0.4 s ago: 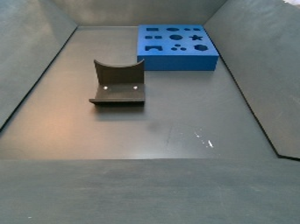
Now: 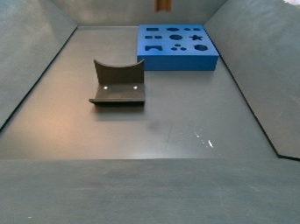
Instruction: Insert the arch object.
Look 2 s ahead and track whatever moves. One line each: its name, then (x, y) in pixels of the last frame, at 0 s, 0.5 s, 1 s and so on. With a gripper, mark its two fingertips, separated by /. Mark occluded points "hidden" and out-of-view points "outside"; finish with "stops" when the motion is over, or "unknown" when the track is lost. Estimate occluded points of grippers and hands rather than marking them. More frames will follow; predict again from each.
brown arch peg: (163, 5) (157, 19) (155, 24) (154, 25) (153, 27)
robot gripper: outside outside (143, 3)/(166, 3) (143, 12)/(165, 11) (142, 20)/(163, 19)

